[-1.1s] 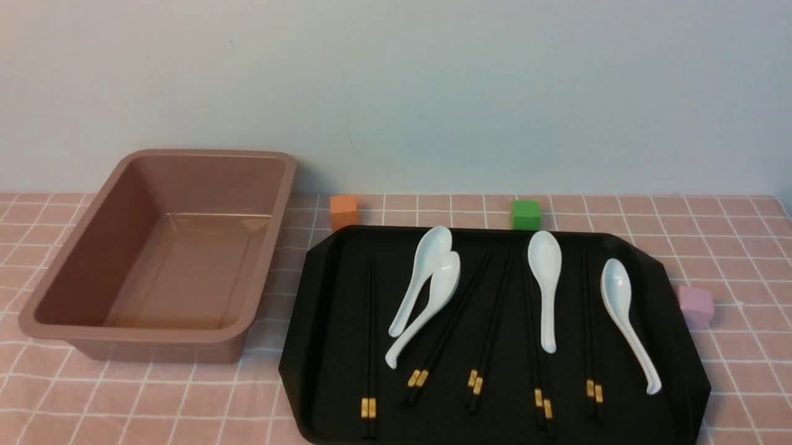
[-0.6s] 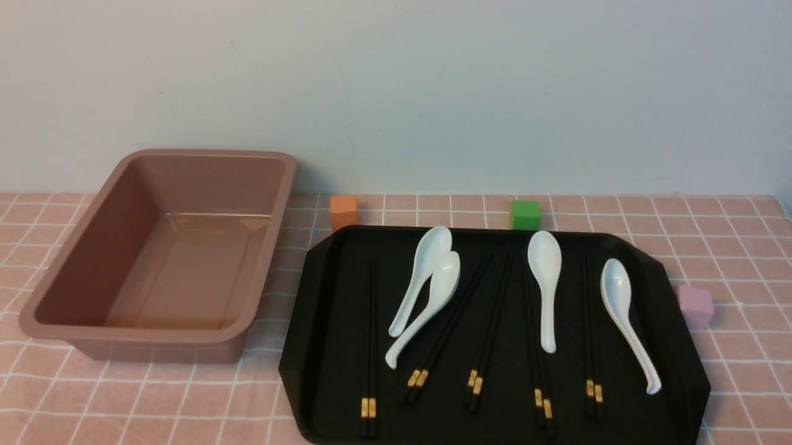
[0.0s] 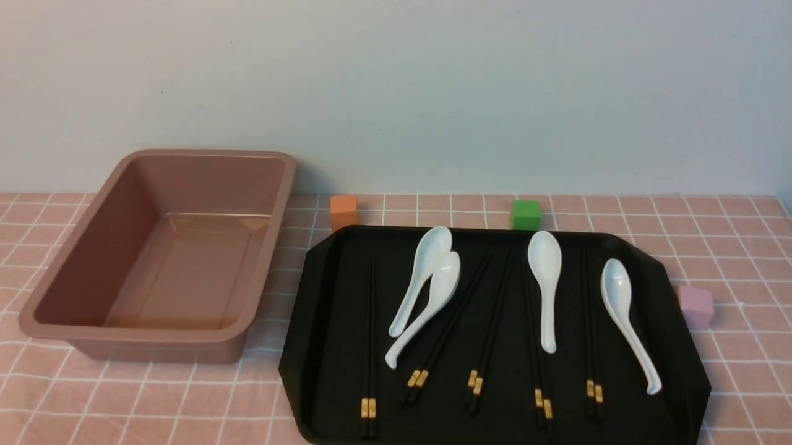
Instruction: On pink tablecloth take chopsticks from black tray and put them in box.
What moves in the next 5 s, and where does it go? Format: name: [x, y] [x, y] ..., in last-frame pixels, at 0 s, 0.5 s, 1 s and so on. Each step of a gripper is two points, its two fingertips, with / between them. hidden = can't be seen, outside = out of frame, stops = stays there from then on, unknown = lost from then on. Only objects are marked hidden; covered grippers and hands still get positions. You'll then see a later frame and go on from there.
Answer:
pair of black chopsticks with gold bands: [370, 347] [370, 347] [370, 347] [370, 347] [370, 347] [370, 347] [370, 347] [368, 345] [354, 297] [309, 236] [235, 254]
robot's left gripper: outside outside [81, 408]/[92, 400] [314, 390]/[314, 390] [380, 370]/[401, 371] [363, 370]/[401, 373] [353, 373]/[391, 377] [364, 376]/[376, 377] [342, 357]/[354, 359] [223, 222]/[238, 223] [154, 269]/[168, 268]

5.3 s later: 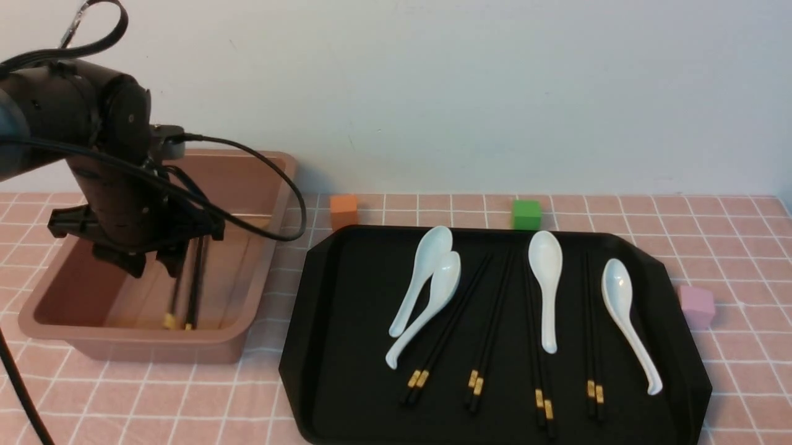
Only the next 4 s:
pair of black chopsticks with gold bands: [191, 265] [177, 277] stops
robot's left gripper: [146, 268]/[178, 266] [118, 123]/[146, 119] [62, 328]/[62, 328] [111, 405]/[111, 405] [106, 403]/[106, 403] [12, 426]/[12, 426] outside stops

